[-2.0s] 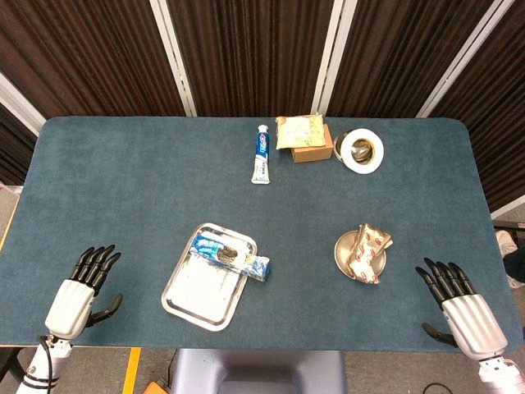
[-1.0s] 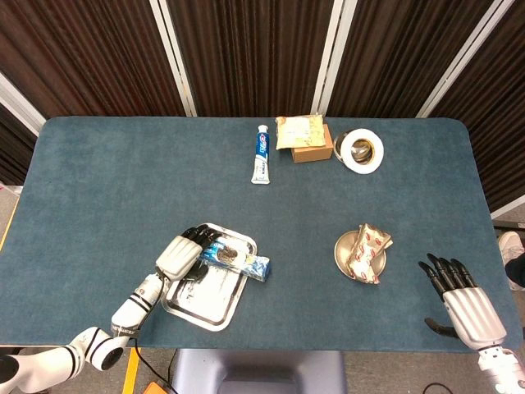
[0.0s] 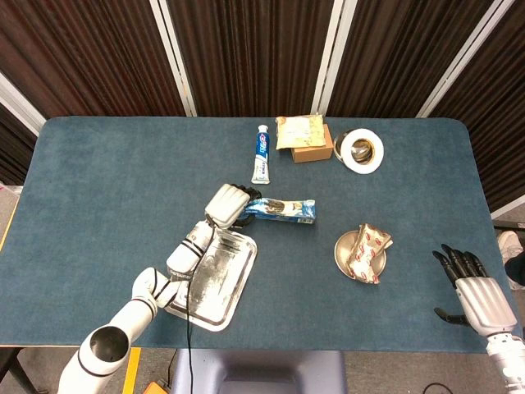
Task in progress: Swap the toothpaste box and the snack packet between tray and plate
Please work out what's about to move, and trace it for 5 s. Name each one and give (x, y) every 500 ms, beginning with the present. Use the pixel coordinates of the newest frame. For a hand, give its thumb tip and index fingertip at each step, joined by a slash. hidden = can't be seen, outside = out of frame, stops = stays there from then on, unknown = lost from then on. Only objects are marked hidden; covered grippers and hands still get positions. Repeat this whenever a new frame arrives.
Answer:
blue toothpaste box: (278, 210) (276, 220) (276, 221) (276, 221) (276, 221) (276, 221) (276, 221) (276, 221) (276, 221) (276, 221) (283, 216)
gold and red snack packet: (367, 253) (367, 253) (367, 253) (367, 254) (367, 256) (349, 286) (313, 315) stops
left robot hand: (253, 217)/(261, 195) (245, 220)/(261, 185) (188, 244)/(200, 203) (152, 252)/(158, 210) (149, 253)/(156, 210) (141, 263)/(148, 220) (134, 269)/(139, 227) (132, 269)/(136, 226) (123, 275)/(124, 230) (112, 273)/(112, 228) (113, 271)/(112, 227)
right robot hand: (435, 309)/(433, 252) (428, 312)/(423, 255) (400, 284)/(377, 237) (375, 270)/(352, 231) (374, 263)/(363, 236) (361, 292)/(345, 259) (322, 321)/(290, 278) (337, 277)/(319, 222) (274, 248)/(266, 211) (279, 240)/(275, 195) (292, 235)/(291, 206)

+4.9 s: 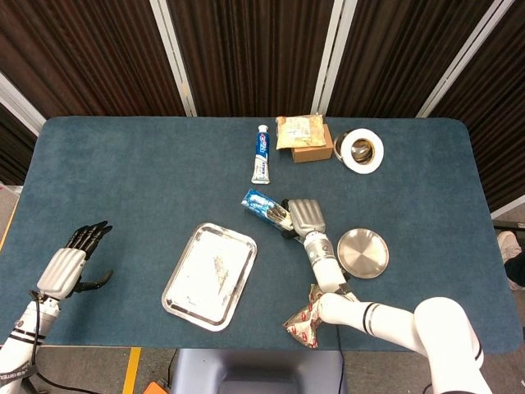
blue toothpaste box: (276, 215) (313, 220) (357, 239) (365, 245) stops
gold and red snack packet: (313, 315) (313, 315) (313, 315) (313, 315) (313, 315) (313, 315) (313, 315) (313, 318) (307, 318) (275, 289) (228, 269)
left robot hand: (112, 271)/(112, 227) (115, 273)/(115, 229) (148, 289)/(157, 248) (169, 297)/(183, 256) (225, 318)/(244, 274) (305, 338)/(328, 291) (319, 337)/(346, 297) (310, 335)/(334, 297) (304, 332)/(323, 299) (275, 302)/(288, 273) (230, 280)/(239, 244)
right robot hand: (283, 233)/(283, 205) (328, 241)/(325, 211) (365, 260)/(366, 230) (385, 268)/(382, 220) (414, 288)/(420, 229) (427, 293)/(431, 233) (438, 289)/(449, 227) (471, 287)/(482, 226) (479, 287)/(495, 225) (468, 289)/(489, 226) (455, 293)/(471, 230)

